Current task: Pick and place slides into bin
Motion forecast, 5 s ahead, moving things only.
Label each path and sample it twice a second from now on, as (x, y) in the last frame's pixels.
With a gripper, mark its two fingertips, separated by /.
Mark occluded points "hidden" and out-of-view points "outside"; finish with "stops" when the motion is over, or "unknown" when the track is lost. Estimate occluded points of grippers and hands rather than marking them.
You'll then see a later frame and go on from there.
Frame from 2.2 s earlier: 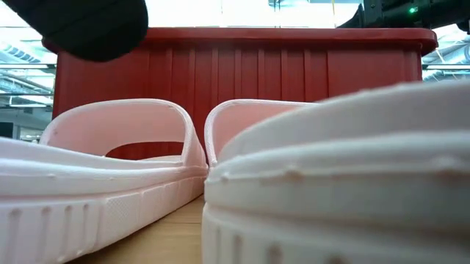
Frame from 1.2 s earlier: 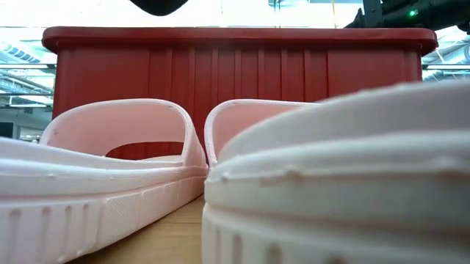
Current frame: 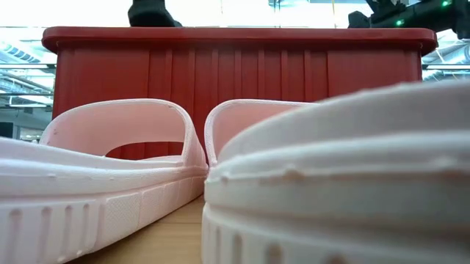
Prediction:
red plastic bin: (238, 103) (238, 103) (238, 103) (235, 103) (233, 103) (231, 103) (226, 102) (221, 102) (217, 102) (214, 102) (210, 102)
left gripper: (175, 62)/(182, 60) (165, 84)/(172, 83) (162, 103)/(170, 101) (159, 111)/(168, 110) (157, 120)/(165, 118) (154, 128)/(163, 127) (153, 129)/(162, 128) (152, 130)/(161, 128) stops
right gripper: (327, 59)/(330, 65) (324, 64)/(329, 69) (323, 66)/(328, 72) (322, 68)/(327, 74) (321, 71)/(326, 77) (320, 73)/(325, 79) stops

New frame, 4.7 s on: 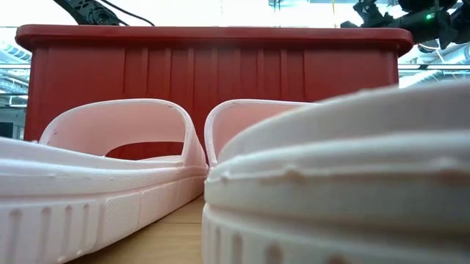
left gripper: (149, 131)/(158, 129) (148, 131)/(156, 129) (152, 120)/(161, 118) (151, 100)/(160, 98) (148, 81)/(156, 79) (152, 60)/(161, 58) outside outside outside outside outside
right gripper: (319, 75)/(323, 81) (319, 76)/(323, 81) (319, 76)/(323, 81) (319, 76)/(323, 81) (319, 73)/(323, 79) (312, 45)/(314, 55) outside outside outside outside outside

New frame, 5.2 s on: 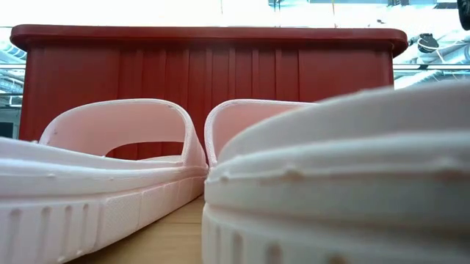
pink slide sandal: (99, 176) (99, 176) (99, 174) (98, 171) (97, 168) (96, 162) (94, 149) (90, 128) (100, 82) (114, 31) (147, 8)
left gripper: outside (144, 22)/(173, 30) (148, 49)/(172, 50) (155, 94)/(172, 82) (162, 140)/(172, 115) (166, 155)/(172, 128) (168, 148)/(171, 127) (169, 129)/(169, 111) outside outside outside

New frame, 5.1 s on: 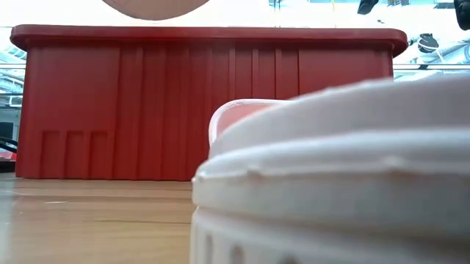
pink slide sandal: (154, 4) (174, 1) (163, 14) (155, 23) hidden hidden hidden hidden hidden hidden hidden
left gripper: outside outside outside (160, 42)/(167, 35) (169, 77)/(176, 72) (178, 103)/(186, 98) (178, 113)/(185, 108) (173, 132)/(180, 128) (169, 136)/(177, 132) (169, 136)/(176, 133) (166, 136)/(181, 132)
right gripper: outside outside outside (308, 36)/(310, 46) (312, 65)/(316, 72) (312, 69)/(316, 76) stops

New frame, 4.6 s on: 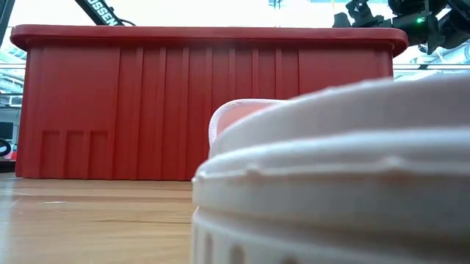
left gripper: (169, 136)/(176, 133) (165, 135)/(183, 132) (164, 134)/(186, 130) (165, 130)/(189, 126) (168, 117)/(192, 113) (172, 98)/(195, 94) (178, 77)/(200, 74) (183, 55)/(201, 51) (185, 18)/(191, 15) outside outside
right gripper: (312, 69)/(316, 76) (312, 69)/(316, 76) (312, 69)/(316, 76) (312, 69)/(316, 76) (312, 68)/(316, 75) (311, 65)/(315, 72) (307, 53)/(311, 61) (303, 32)/(305, 44) (303, 26)/(305, 39) (305, 17)/(305, 29) (305, 22)/(306, 33)

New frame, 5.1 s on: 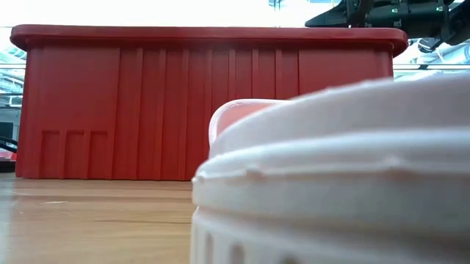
pink slide sandal: (333, 176) (333, 176) (333, 176) (333, 176) (333, 176) (333, 176) (322, 179) (309, 184) (304, 187) (303, 188) (273, 128)
left gripper: outside outside outside (292, 1)/(297, 0) (292, 75)/(303, 65) (279, 110)/(289, 90) (274, 121)/(279, 103) (274, 131)/(276, 116) (281, 135)/(283, 120) (283, 134)/(286, 121) (283, 104)/(286, 92)
right gripper: (305, 23)/(306, 34) (307, 15)/(306, 28) stops

